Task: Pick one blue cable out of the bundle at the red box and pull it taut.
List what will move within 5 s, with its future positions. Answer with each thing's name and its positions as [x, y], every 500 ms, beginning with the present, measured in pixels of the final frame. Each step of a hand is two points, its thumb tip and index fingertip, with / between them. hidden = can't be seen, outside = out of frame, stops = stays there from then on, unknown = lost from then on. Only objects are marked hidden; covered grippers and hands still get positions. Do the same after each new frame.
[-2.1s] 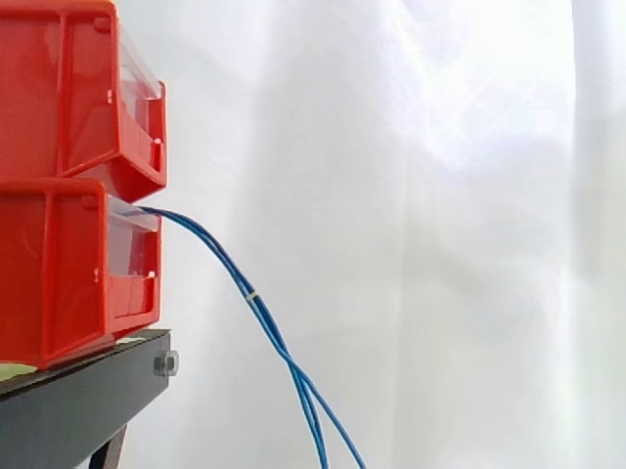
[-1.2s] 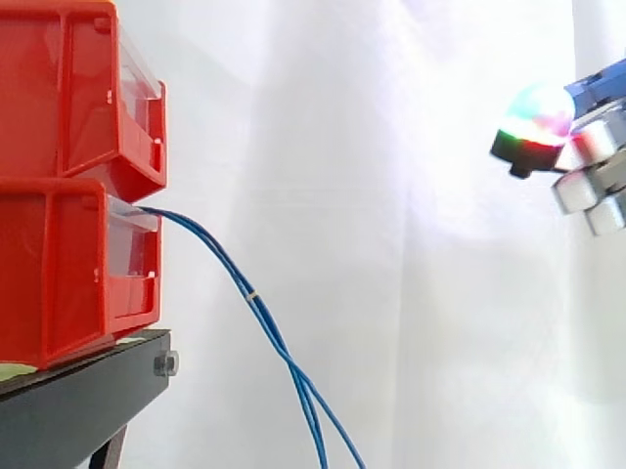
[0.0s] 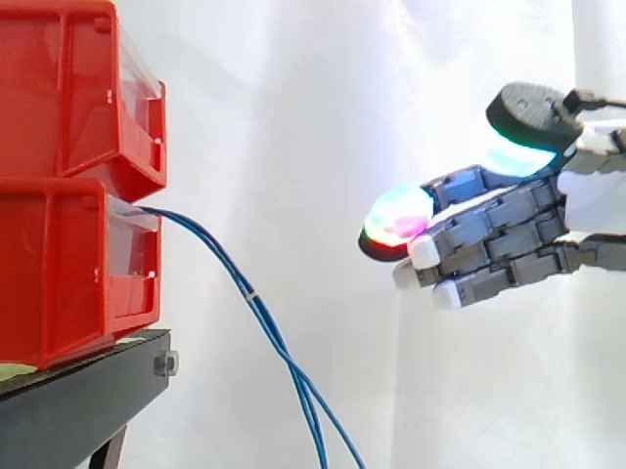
five-fingered robot hand: [492, 149]/[375, 226] [445, 195]/[338, 256] [417, 212]/[308, 269] [389, 223]/[279, 279] [338, 281]/[243, 323] [313, 308]/[232, 346] [309, 307]/[238, 349] [305, 306]/[245, 352] [263, 330]/[212, 383] [241, 301]/[197, 358] [235, 259]/[187, 320]

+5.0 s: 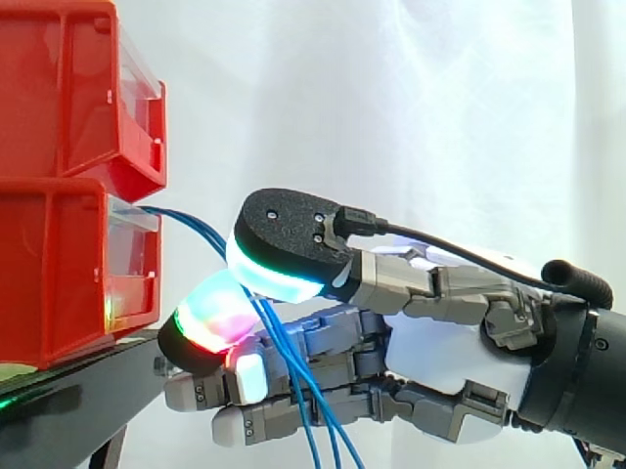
five-fingered robot hand: [235, 259]/[187, 320] [236, 246]/[166, 326] [233, 300]/[162, 385] [278, 303]/[200, 394] [274, 281]/[203, 364] [257, 244]/[193, 320] [250, 285]/[196, 347] [246, 283]/[191, 343] [244, 297]/[190, 340] [247, 302]/[195, 336] [248, 290]/[197, 335]

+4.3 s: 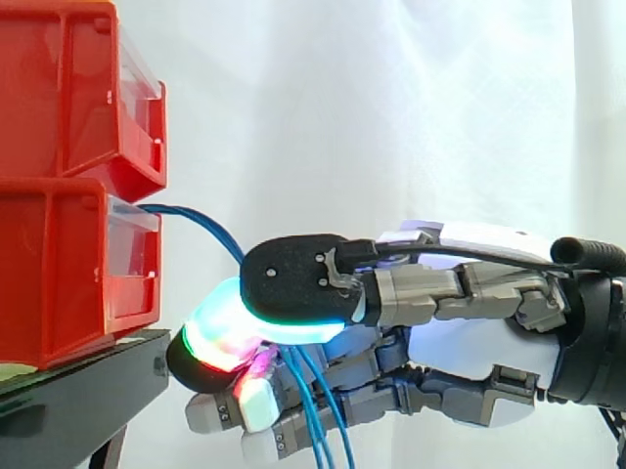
blue cable: [269, 305] [266, 306] [264, 307] [261, 308] [268, 304] [276, 299] [298, 298] [334, 284] [365, 303] [377, 298] [379, 291]
blue cable: [266, 303] [264, 304] [262, 304] [260, 305] [266, 300] [273, 295] [292, 289] [326, 278] [350, 292] [366, 289] [372, 284]
blue cable: [263, 303] [261, 304] [259, 304] [256, 305] [263, 300] [269, 294] [287, 287] [319, 276] [340, 285] [357, 289] [346, 291]
five-fingered robot hand: [246, 307]/[195, 336] [248, 295]/[196, 335] [249, 283]/[198, 334] [250, 272]/[200, 333] [253, 268]/[201, 322] [255, 265]/[203, 310] [268, 258]/[216, 298] [304, 254]/[260, 296] [321, 268]/[280, 310] [343, 277]/[298, 304] [349, 272]/[306, 302]

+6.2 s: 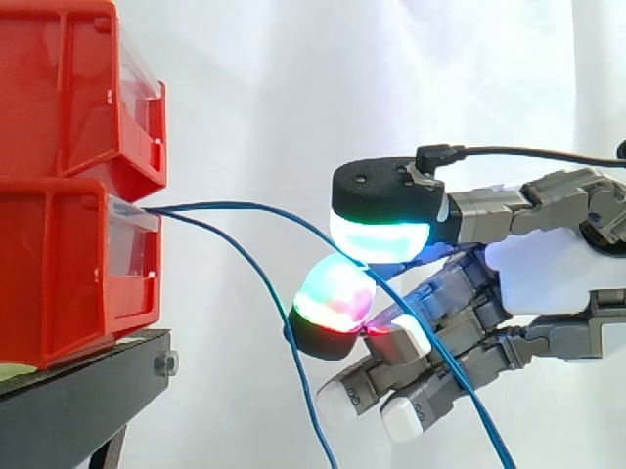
blue cable: [370, 272] [372, 271] [375, 271] [378, 272] [380, 264] [381, 259] [385, 260] [390, 261] [399, 261] [419, 258] [399, 250]
blue cable: [368, 272] [368, 271] [369, 270] [370, 270] [311, 284] [273, 294] [270, 297] [263, 298] [258, 299] [251, 297] [240, 292]
five-fingered robot hand: [337, 234]/[307, 301] [341, 238]/[307, 294] [344, 241]/[308, 288] [347, 248]/[308, 283] [356, 234]/[309, 278] [355, 220]/[314, 275] [350, 222]/[318, 276] [349, 224]/[321, 276] [356, 228]/[333, 278] [402, 242]/[385, 290] [460, 268]/[445, 309]

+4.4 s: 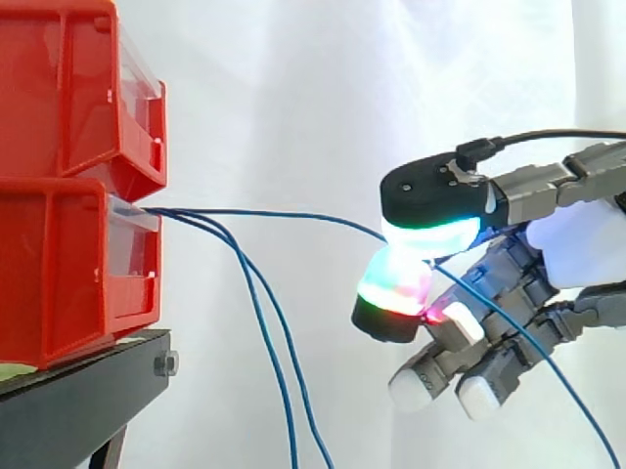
blue cable: [424, 259] [400, 253] [396, 239] [396, 241] [396, 243] [396, 244] [396, 244] [396, 244] [396, 242] stops
blue cable: [255, 298] [236, 292] [257, 291] stops
five-fingered robot hand: [389, 235]/[372, 284] [454, 270]/[440, 311] [487, 263]/[467, 302] [487, 265]/[467, 304] [488, 268]/[468, 306] [488, 270]/[468, 308] [488, 269]/[468, 307] [487, 269]/[468, 307] [487, 268]/[467, 305] stops

